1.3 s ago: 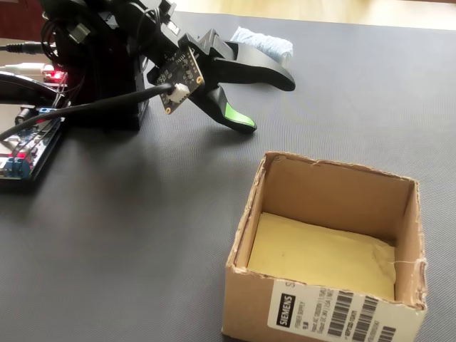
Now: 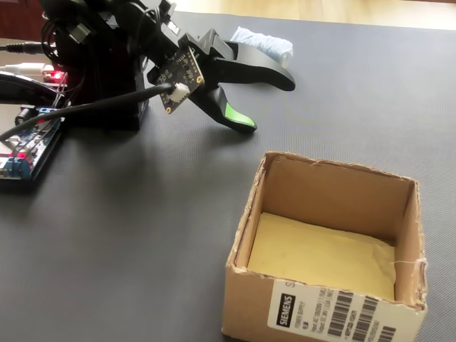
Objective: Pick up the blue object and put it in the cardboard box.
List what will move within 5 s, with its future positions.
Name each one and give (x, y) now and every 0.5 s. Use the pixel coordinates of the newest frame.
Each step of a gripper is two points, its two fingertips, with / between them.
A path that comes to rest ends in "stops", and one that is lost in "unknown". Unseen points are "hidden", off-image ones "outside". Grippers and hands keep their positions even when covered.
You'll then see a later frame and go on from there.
light blue yarn spool: (261, 51) (261, 51) (261, 51) (261, 51) (261, 51) (261, 51) (261, 51) (261, 51) (276, 48) (295, 43) (321, 49)
black robot gripper: (254, 129)/(293, 88) (254, 129)/(293, 88) (254, 129)/(293, 88) (254, 129)/(293, 88) (254, 113)/(289, 68) (233, 90)/(260, 39) (233, 71)/(260, 26) (236, 72)/(268, 34) (253, 66)/(283, 32) (272, 58)/(300, 27) (302, 64)/(332, 31)

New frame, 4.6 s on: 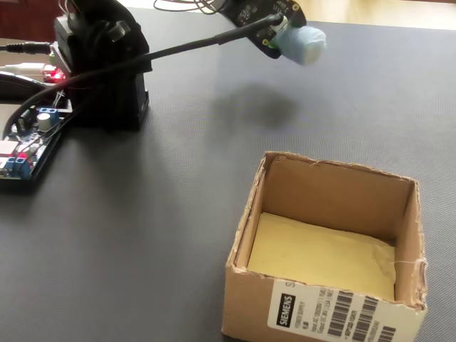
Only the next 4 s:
light blue yarn spool: (299, 42) (327, 50) (338, 86) (343, 188) (322, 233) (309, 261) stops
black robot gripper: (276, 56)/(304, 26) (309, 65)/(339, 32) (318, 102)/(353, 72) (321, 180)/(366, 167) (325, 166)/(366, 137) (330, 136)/(368, 93) (327, 83)/(364, 32) (294, 100)/(331, 55) (261, 117)/(297, 78)

